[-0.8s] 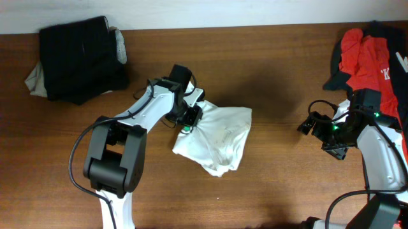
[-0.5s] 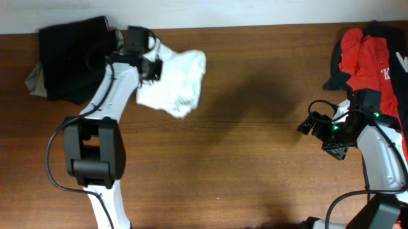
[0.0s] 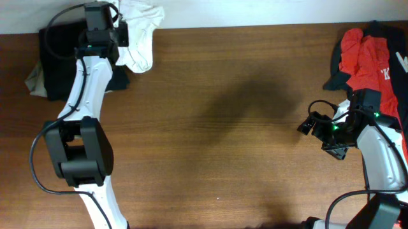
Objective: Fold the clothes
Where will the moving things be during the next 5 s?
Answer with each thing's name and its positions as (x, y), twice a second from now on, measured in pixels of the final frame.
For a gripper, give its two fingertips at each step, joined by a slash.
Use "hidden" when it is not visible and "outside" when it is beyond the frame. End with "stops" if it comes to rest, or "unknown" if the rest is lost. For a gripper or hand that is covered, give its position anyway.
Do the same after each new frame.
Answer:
white folded t-shirt: (135, 33) (98, 32) (74, 45) stops
robot's left gripper: (114, 24)/(114, 24) (67, 29)/(68, 28) (34, 66)/(63, 56) (91, 52)/(110, 49) (109, 39)/(144, 40) (109, 40)/(144, 41) (109, 40)/(144, 41) (109, 40)/(144, 41) (109, 40)/(144, 41) (105, 126)/(141, 128) (98, 145)/(133, 143)
robot's right gripper: (299, 129)/(322, 147) (299, 129)/(322, 147) (299, 129)/(322, 147) (299, 129)/(322, 147) (286, 140)/(307, 153) (289, 165)/(322, 157) (286, 136)/(320, 129) (284, 140)/(316, 137) stops

